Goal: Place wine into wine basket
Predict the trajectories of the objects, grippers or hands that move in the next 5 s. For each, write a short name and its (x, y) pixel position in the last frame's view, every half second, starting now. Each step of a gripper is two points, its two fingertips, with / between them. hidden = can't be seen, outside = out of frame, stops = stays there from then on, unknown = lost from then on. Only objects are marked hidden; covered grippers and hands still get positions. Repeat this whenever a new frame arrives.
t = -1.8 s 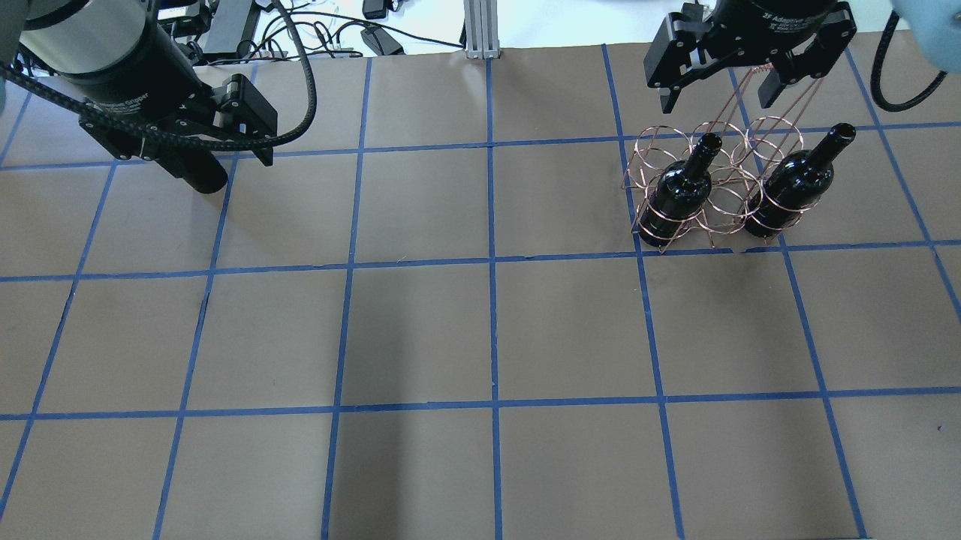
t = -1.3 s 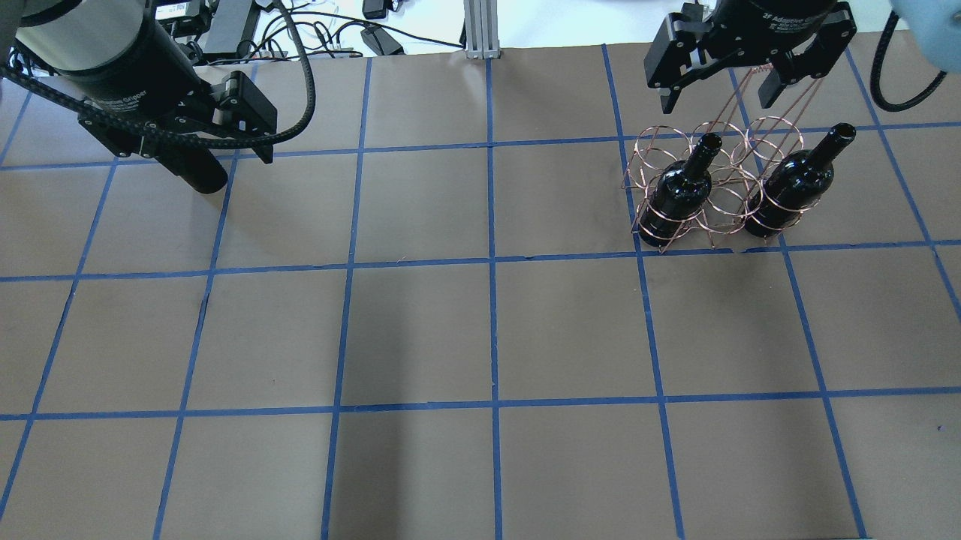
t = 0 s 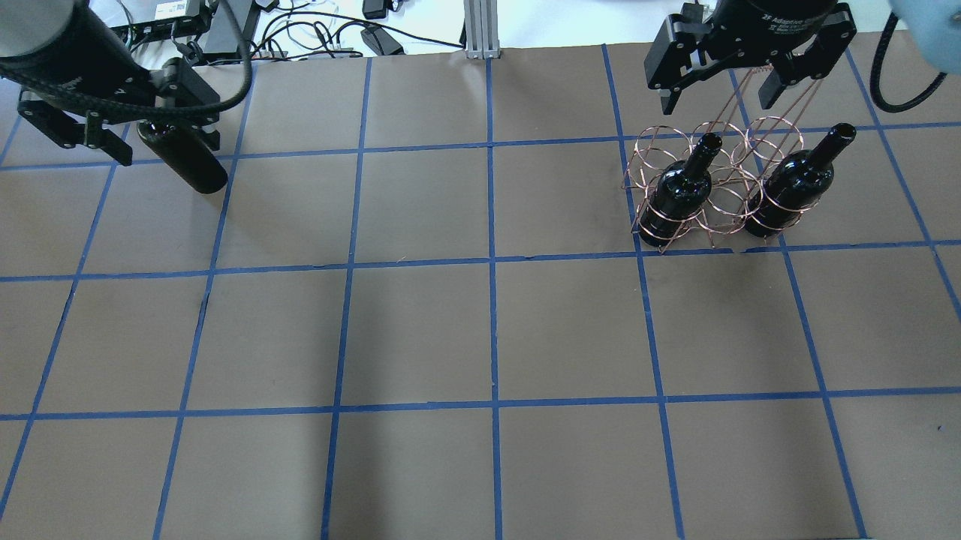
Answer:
robot's left gripper: (133, 159)/(214, 145) (31, 141)/(106, 131) (43, 109)/(108, 103) (91, 110)/(146, 103) (111, 113)/(162, 106) (104, 109)/(156, 102) (104, 105)/(157, 102) (107, 101)/(157, 103) (112, 98)/(153, 100) (130, 101)/(151, 102) (142, 98)/(160, 98)

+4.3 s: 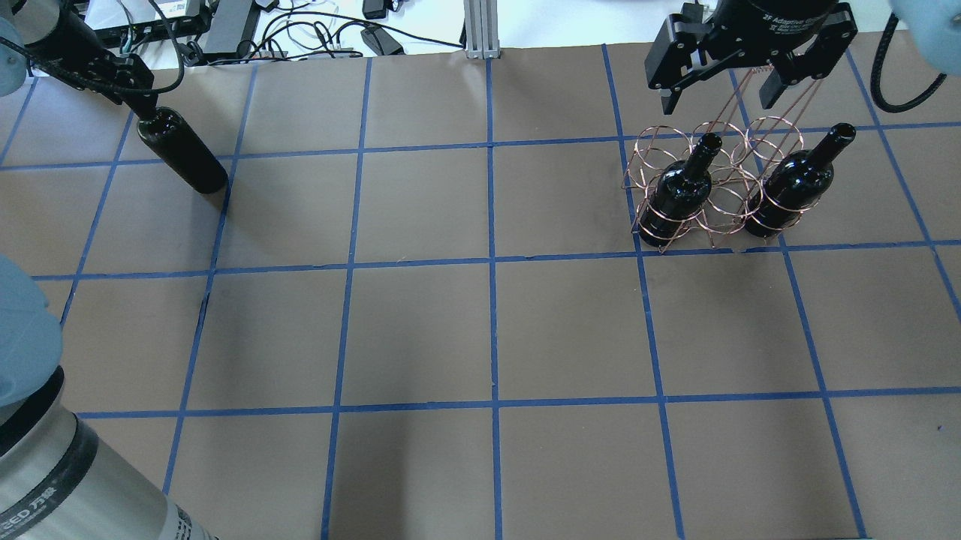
dark wine bottle: (176, 144) (181, 143) (212, 128) (266, 127) (352, 161) (424, 208) (444, 232) (450, 242) (458, 250) stops
robot's left gripper: (127, 101)/(149, 102) (139, 101)/(156, 101) (168, 82)/(187, 82) (240, 82)/(261, 79) (334, 114)/(355, 109) (401, 174)/(422, 169) (419, 192)/(441, 188) (427, 204)/(448, 201) (432, 212)/(456, 208) (412, 210)/(470, 201) (384, 179)/(454, 168)

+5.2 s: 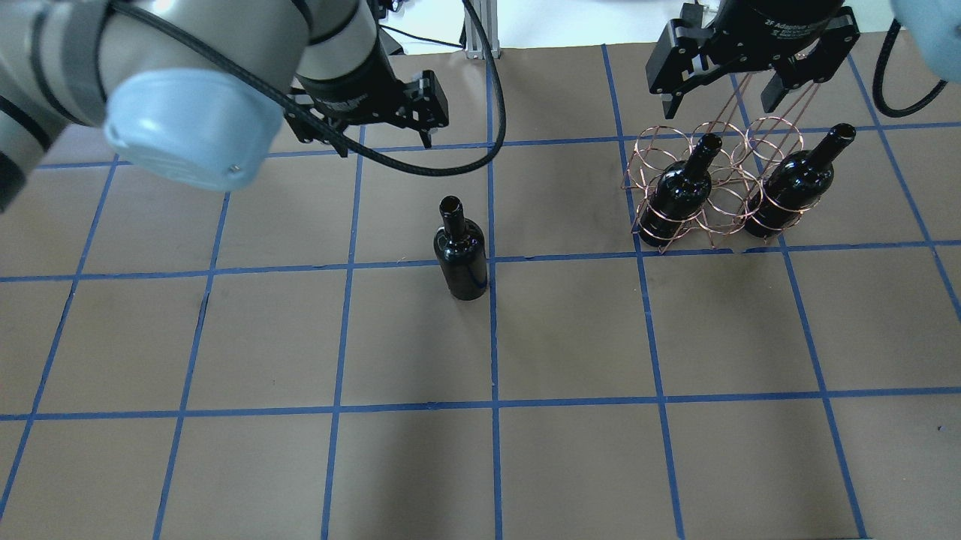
dark wine bottle: (461, 253) (461, 253) (461, 253) (461, 253) (461, 253) (461, 253) (461, 253) (461, 253) (461, 253) (461, 252) (485, 235)
robot's left gripper: (345, 148)/(421, 139) (208, 109)/(292, 105) (157, 135)/(239, 131) (150, 146)/(230, 148) (155, 148)/(235, 150) (160, 158)/(238, 160) (161, 159)/(239, 161) (162, 160)/(240, 162) (170, 159)/(247, 159) stops
robot's right gripper: (671, 110)/(762, 105) (671, 111)/(762, 106) (664, 105)/(755, 102) (564, 106)/(648, 106) (464, 150)/(539, 155) (443, 174)/(509, 181) (434, 191)/(498, 199) (428, 218)/(485, 222) (429, 222)/(481, 225) (447, 222)/(470, 223) (469, 203)/(493, 204)

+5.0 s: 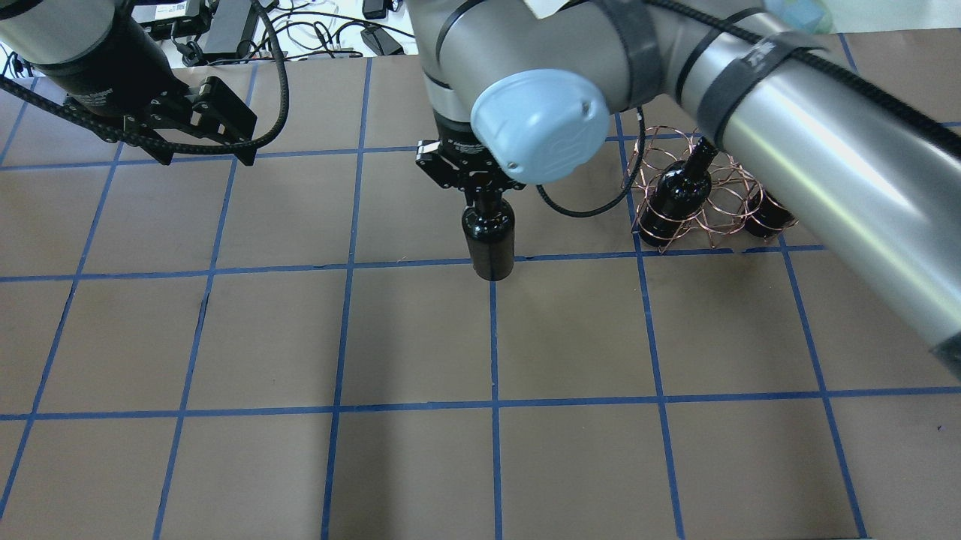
dark wine bottle: (488, 233) (604, 213) (733, 197) (777, 175) (772, 155) (762, 153) (755, 156) (751, 161) (747, 169) (744, 176) (741, 183)
robot's left gripper: (174, 159)/(250, 158) (174, 160)/(250, 159) (176, 161)/(252, 160) (183, 164)/(261, 161) (189, 167)/(268, 163) (184, 168)/(264, 165) stops
robot's right gripper: (477, 199)/(501, 200) (614, 163)/(642, 161) (764, 145)/(795, 140) (810, 119)/(841, 115) (799, 101)/(828, 98) (784, 108)/(811, 106) (779, 108)/(806, 106) (772, 114)/(798, 112) (762, 132)/(786, 130) (751, 145)/(775, 144) (752, 134)/(800, 130)

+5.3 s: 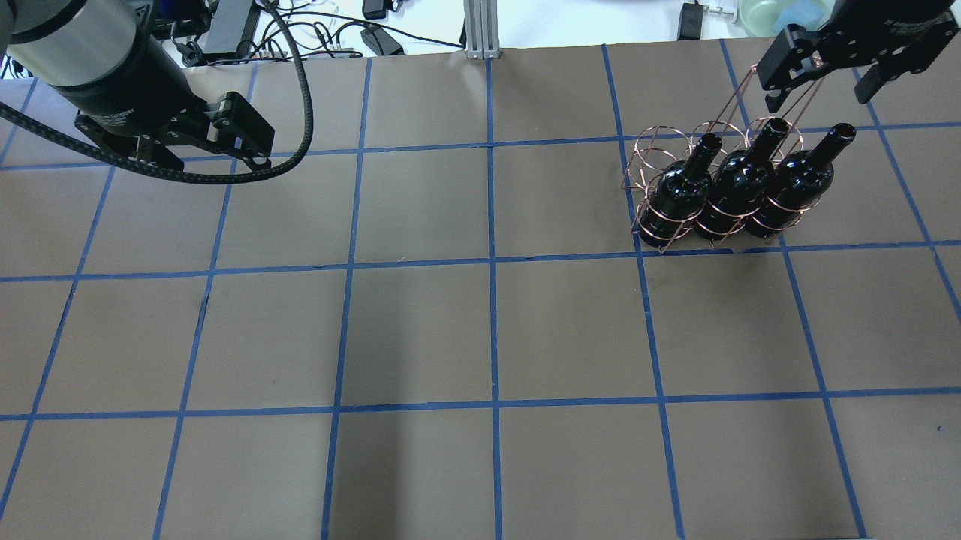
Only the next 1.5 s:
robot's left gripper: (185, 174)/(265, 172) (184, 167)/(264, 166) (179, 181)/(260, 180) (178, 193)/(259, 191)
robot's right gripper: (774, 106)/(858, 98) (756, 128)/(854, 119) (718, 140)/(814, 130) (716, 130)/(811, 120)

